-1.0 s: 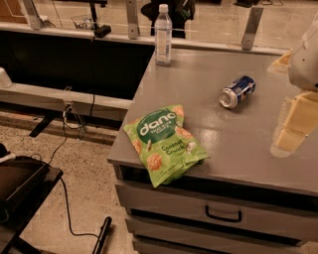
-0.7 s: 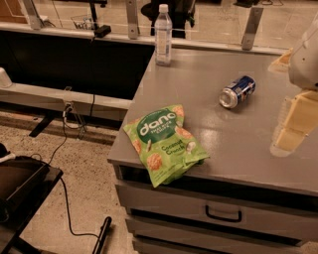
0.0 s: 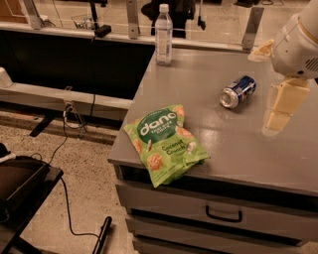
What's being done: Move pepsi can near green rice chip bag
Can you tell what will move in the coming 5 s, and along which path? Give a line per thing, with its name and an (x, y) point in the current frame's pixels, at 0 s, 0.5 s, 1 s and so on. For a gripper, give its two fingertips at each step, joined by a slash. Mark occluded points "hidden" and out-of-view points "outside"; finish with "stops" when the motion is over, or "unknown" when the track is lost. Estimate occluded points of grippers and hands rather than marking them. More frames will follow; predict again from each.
robot gripper: (248, 59)/(268, 134) (240, 53)/(267, 121) (237, 51)/(265, 116) (240, 47)/(277, 111) (240, 45)/(284, 105) (240, 44)/(290, 98) (236, 48)/(285, 98) (232, 54)/(278, 102) (233, 60)/(276, 108) (231, 64)/(273, 109) (230, 75)/(268, 113)

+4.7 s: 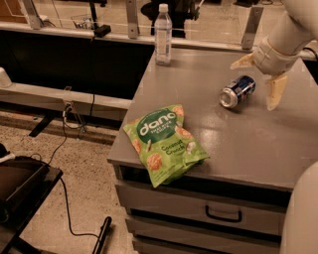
blue pepsi can: (238, 92) (238, 93) (238, 94) (238, 95) (238, 96) (230, 93) (219, 92) (212, 93) (210, 97) (210, 101) (209, 103)
robot gripper: (230, 68)/(270, 110) (229, 78)/(267, 115) (230, 82)/(263, 113) (231, 84)/(259, 110) (232, 86)/(254, 106) (223, 83)/(245, 103) (212, 81)/(234, 101) (205, 83)/(226, 103) (204, 87)/(224, 107) (203, 91)/(224, 111) (199, 89)/(228, 115)

